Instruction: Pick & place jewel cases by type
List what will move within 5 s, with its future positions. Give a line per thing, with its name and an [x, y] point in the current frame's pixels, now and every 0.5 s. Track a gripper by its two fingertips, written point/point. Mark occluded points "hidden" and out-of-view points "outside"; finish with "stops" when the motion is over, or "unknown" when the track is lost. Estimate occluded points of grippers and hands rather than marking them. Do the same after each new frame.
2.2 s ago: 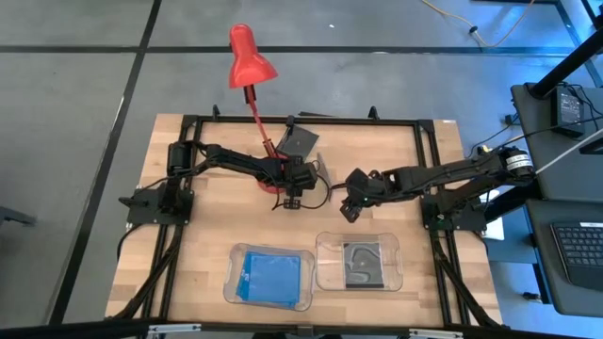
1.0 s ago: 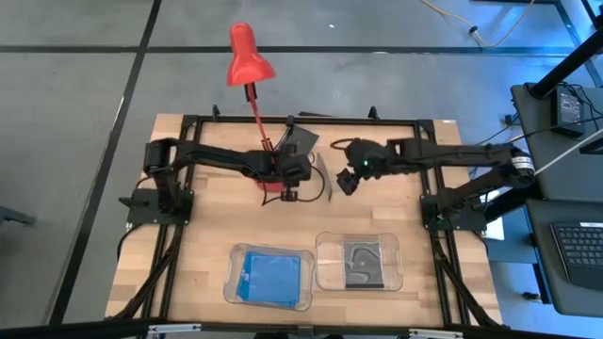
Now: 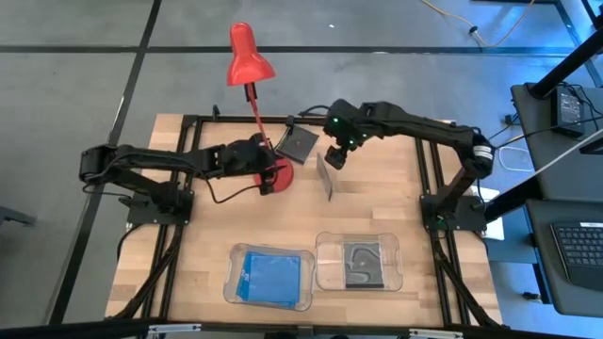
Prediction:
robot's left gripper: [284, 159]/[286, 166] [281, 160]/[282, 167] [280, 158]/[282, 165] [279, 160]/[280, 166] [278, 160]/[280, 167] [274, 163]/[276, 170] [274, 164]/[275, 170] [273, 164]/[275, 171] [273, 164]/[275, 171] [274, 164]/[275, 170] [279, 161]/[280, 167]
robot's right gripper: [329, 157]/[337, 145] [333, 140]/[332, 125] [326, 133]/[330, 120] [326, 143]/[334, 131] [330, 163]/[340, 151] [322, 178]/[332, 167] [322, 178]/[329, 170] [323, 179]/[327, 174] [326, 178]/[328, 176] [327, 174]/[328, 172] [338, 170]/[340, 168]

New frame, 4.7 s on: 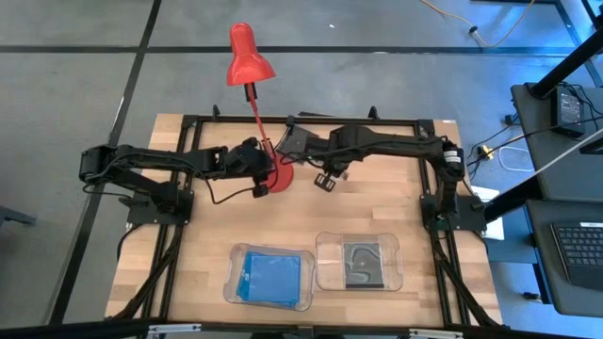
black jewel case: [329, 168] [332, 181] [334, 194] [337, 204] [340, 204] [347, 217] [361, 250] [365, 259] [364, 265] [364, 271] [364, 271]
robot's left gripper: [274, 163]/[275, 170] [279, 161]/[281, 168] [283, 169]/[284, 176] [286, 169]/[287, 176] [286, 169]/[287, 176] [286, 174]/[286, 181] [285, 174]/[286, 181] [285, 174]/[286, 181] [285, 174]/[286, 181] [285, 174]/[285, 181] [279, 167]/[280, 174]
robot's right gripper: [332, 169]/[334, 166] [338, 177]/[339, 174] [342, 196]/[344, 194] [350, 213]/[352, 211] [359, 199]/[361, 197] [359, 224]/[360, 223] [375, 251]/[377, 250] [376, 263]/[378, 262] [379, 271]/[383, 269] [380, 261]/[388, 258] [388, 201]/[398, 198]

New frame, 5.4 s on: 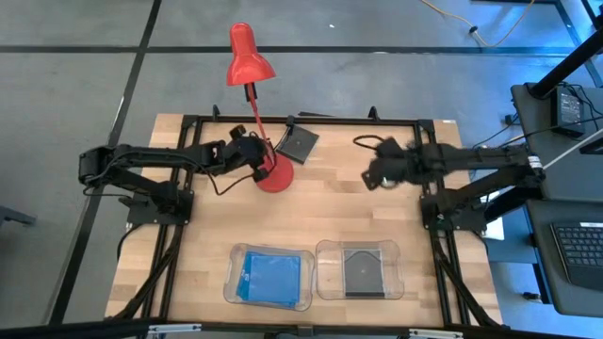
black jewel case: [297, 144] [297, 144] [297, 144] [297, 144] [297, 144] [297, 144] [299, 145] [306, 150] [322, 171] [322, 182] [321, 190]
robot's left gripper: [264, 145]/[268, 151] [266, 147]/[269, 153] [270, 150]/[272, 156] [271, 149]/[273, 155] [271, 149]/[273, 155] [271, 148]/[274, 155] [271, 148]/[274, 155] [271, 149]/[274, 155] [271, 149]/[274, 155] [281, 175]/[281, 181] [287, 186]/[286, 192]
robot's right gripper: [375, 166]/[384, 160] [323, 139]/[329, 131] [304, 140]/[307, 130] [302, 152]/[306, 141] [299, 153]/[304, 144] [301, 153]/[305, 144] [302, 159]/[306, 151] [314, 168]/[318, 160] [332, 193]/[336, 183] [334, 214]/[336, 203] [333, 214]/[336, 204]

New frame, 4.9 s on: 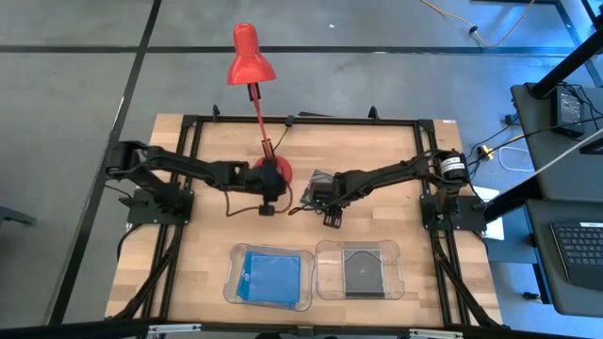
robot's left gripper: [285, 186]/[285, 192] [298, 195]/[296, 201] [296, 197]/[293, 202] [297, 198]/[294, 202] [296, 200]/[293, 205] [295, 200]/[292, 204] [295, 200]/[292, 204] [296, 199]/[293, 203] [297, 197]/[294, 202] [299, 196]/[296, 200] [302, 196]/[298, 201]
robot's right gripper: [333, 214]/[336, 204] [330, 215]/[333, 205] [328, 214]/[331, 204] [323, 215]/[326, 205] [321, 217]/[323, 207] [317, 217]/[319, 206] [322, 201]/[324, 191] [328, 187]/[333, 180] [328, 187]/[333, 181] stops

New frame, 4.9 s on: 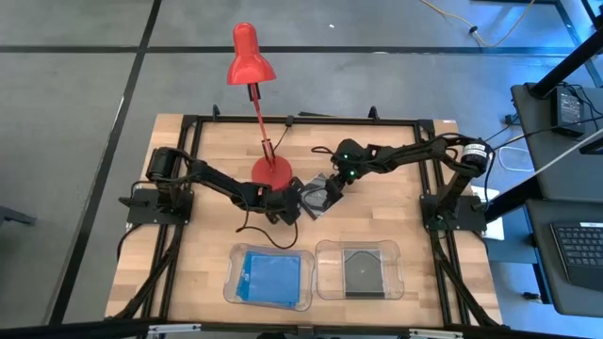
robot's left gripper: [302, 195]/[298, 200] [302, 193]/[299, 197] [307, 190]/[304, 195] [310, 190]/[307, 195] [311, 186]/[309, 190] [317, 189]/[316, 191] [322, 195]/[320, 197] stops
robot's right gripper: [325, 189]/[331, 185] [327, 191]/[333, 187] [327, 195]/[332, 191] [327, 198]/[331, 194] [329, 206]/[333, 203] [324, 209]/[327, 205] [320, 207]/[324, 202] [323, 213]/[326, 208] stops

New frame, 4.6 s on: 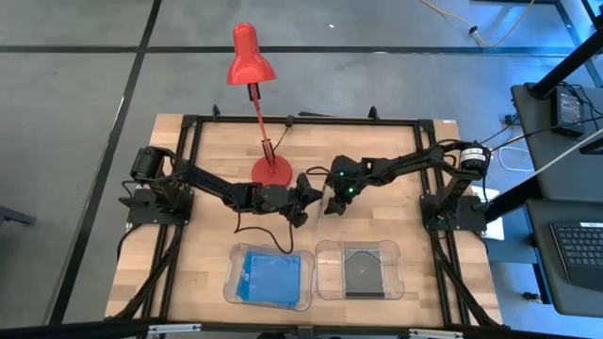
robot's right gripper: [325, 214]/[328, 208] [328, 214]/[331, 208] [334, 198]/[334, 188] [334, 194]/[333, 184] [331, 188]/[330, 179] [329, 185]/[328, 176] [329, 183]/[330, 173] [333, 189]/[329, 170] [331, 199]/[324, 183] [327, 197]/[319, 179] [327, 196]/[318, 179]

